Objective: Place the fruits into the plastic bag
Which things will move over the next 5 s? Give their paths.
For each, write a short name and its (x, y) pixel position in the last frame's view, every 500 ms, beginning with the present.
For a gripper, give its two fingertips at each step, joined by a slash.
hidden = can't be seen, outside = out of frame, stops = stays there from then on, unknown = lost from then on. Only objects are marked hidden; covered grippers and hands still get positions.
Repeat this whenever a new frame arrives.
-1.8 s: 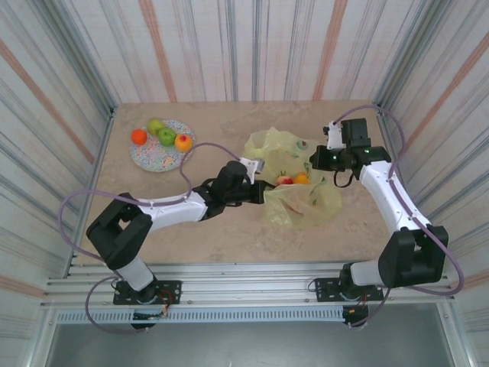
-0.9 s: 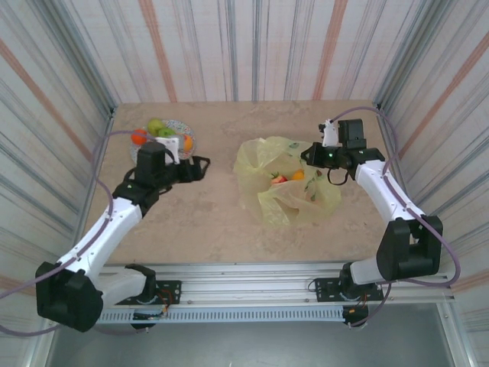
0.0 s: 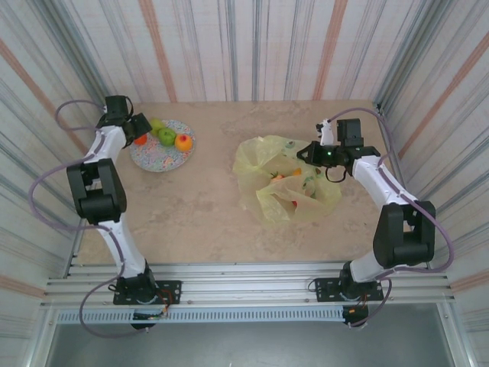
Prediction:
orange tangerine: (138, 137) (140, 138) (140, 138) (164, 148) (189, 159) (213, 169) (245, 176) (279, 184) (287, 199) (287, 204) (286, 205)
robot's left gripper: (126, 138)/(145, 126) (129, 143)/(146, 133) (130, 142)/(147, 133) (133, 142)/(146, 135) (135, 145)/(148, 137) (208, 172)/(222, 172) (244, 190)/(256, 192) (273, 185)/(286, 189) (275, 190)/(292, 195) (256, 182)/(273, 190) (243, 184)/(257, 195)

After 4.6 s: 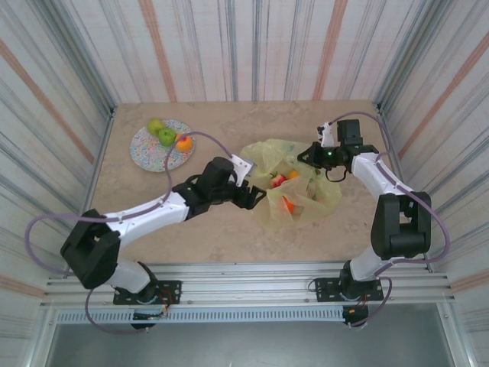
robot's left gripper: (248, 184)/(265, 193) (231, 174)/(247, 184) (164, 152)/(185, 143) (140, 143)/(159, 130) (138, 134)/(157, 121) (140, 128)/(160, 117) (145, 132)/(164, 123) (148, 132)/(165, 123) (148, 130)/(161, 123) (139, 129)/(152, 121) (148, 125)/(161, 116)

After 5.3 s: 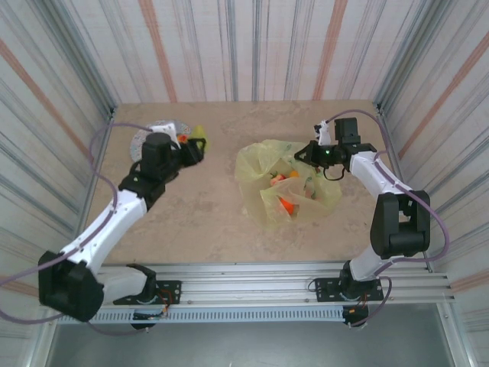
yellow plastic bag: (287, 183) (286, 180) (288, 180) (290, 178) (290, 177) (288, 178) (287, 178) (286, 179) (283, 180) (280, 186) (277, 189)
yellow-green pear: (198, 138) (244, 196) (264, 185) (279, 170) (281, 166) (278, 165) (276, 164) stops
yellow-orange fruit: (294, 177) (294, 177) (294, 177) (293, 176) (293, 175) (294, 175) (294, 174) (294, 174) (296, 175) (304, 176) (305, 178)
robot's left gripper: (189, 145)/(203, 141) (235, 198)/(249, 202) (259, 185)/(273, 189) (268, 168)/(286, 171) (267, 165)/(288, 169) (260, 169)/(282, 175) (241, 181)/(261, 188) (205, 165)/(226, 169) (163, 159)/(184, 150) (150, 143)/(170, 132) (154, 139)/(173, 129)
robot's right gripper: (295, 156)/(295, 156) (293, 153)/(293, 154) (291, 156)/(291, 156) (290, 157)/(290, 157) (290, 157)/(290, 157) (293, 156)/(293, 156) (294, 156)/(294, 156) (294, 157)/(294, 157) (290, 157)/(290, 157) (281, 163)/(281, 163) (276, 164)/(276, 164)

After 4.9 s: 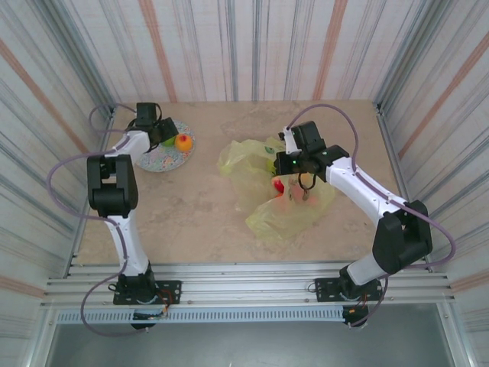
yellow plastic bag: (277, 189) (277, 188) (277, 188) (277, 188) (280, 186) (280, 183) (286, 183) (290, 177) (290, 176) (290, 178) (288, 180)
green apple: (167, 137) (168, 138) (166, 138) (154, 141) (201, 169) (235, 192) (269, 174) (284, 171) (288, 176) (289, 180) (288, 181)
robot's left gripper: (154, 139)/(173, 128) (157, 140)/(174, 132) (156, 141)/(171, 133) (145, 145)/(159, 136) (190, 171)/(205, 166) (226, 192)/(241, 191) (258, 173)/(273, 173) (277, 168)/(292, 167) (274, 165)/(294, 165) (264, 173)/(284, 175) (247, 182)/(265, 190)
robot's right gripper: (275, 165)/(276, 165) (277, 164)/(277, 164) (276, 165)/(277, 165) (277, 165)/(277, 164) (283, 159)/(283, 159) (283, 157)/(283, 157) (284, 160)/(284, 160) (289, 152)/(289, 152) (291, 152)/(291, 152) stops

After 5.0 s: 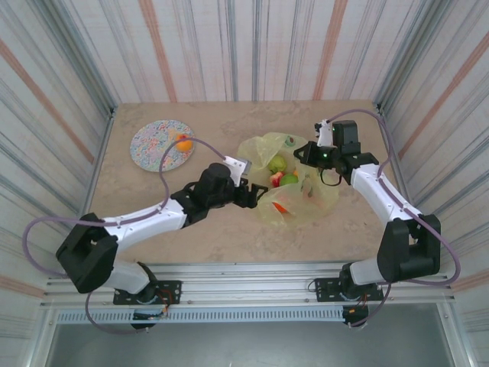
yellow-red peach: (183, 142) (183, 142) hidden hidden (183, 142) (183, 143) (183, 143) (192, 150) (214, 177) (246, 189) (271, 175)
robot's left gripper: (248, 182)/(266, 189) (236, 178)/(253, 189) (175, 156)/(199, 152) (164, 145)/(187, 139) (168, 140)/(192, 137) (171, 142)/(191, 140) (174, 142)/(189, 140) (177, 146)/(191, 142) (205, 169)/(219, 167) (240, 191)/(253, 195) (264, 173)/(277, 177)

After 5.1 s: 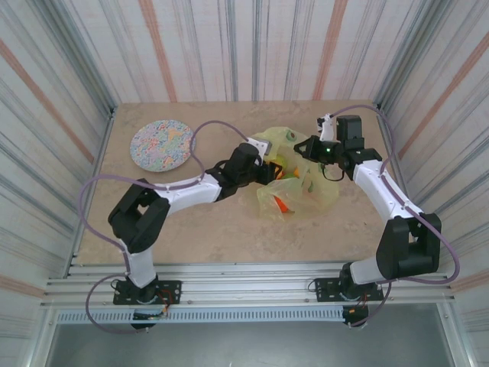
yellow plastic bag: (291, 174) (292, 170) (292, 169) (291, 171) (291, 173) (289, 175) (289, 174) (289, 174) (287, 171) (287, 163) (289, 154)
yellow-green pear: (278, 162) hidden hidden hidden (281, 161) (281, 162) (281, 162) (281, 162) (278, 161) (275, 157) (271, 152)
yellow-red peach: (275, 171) (283, 161) (290, 164) (291, 164) (291, 163) (290, 163) (290, 163) (290, 163) (287, 165) stops
red pomegranate: (278, 178) hidden hidden hidden (279, 176) (279, 176) (279, 175) (279, 175) hidden hidden (272, 159)
robot's left gripper: (267, 165)/(280, 168) (273, 156)/(289, 158) (277, 155)/(296, 157) (267, 165)/(286, 169) (254, 178)/(272, 186) (235, 188)/(255, 194) (234, 194)/(251, 194) (251, 194)/(255, 194) (259, 185)/(259, 185) (268, 159)/(268, 159) (260, 149)/(260, 149)
robot's right gripper: (295, 148)/(295, 148) (295, 149)/(295, 149) (297, 149)/(297, 149) (302, 151)/(302, 151) (301, 151)/(301, 151) (301, 154)/(301, 154) (301, 155)/(301, 155) (301, 155)/(301, 155) (306, 155)/(306, 155) (318, 141)/(318, 141) (315, 138)/(315, 138)

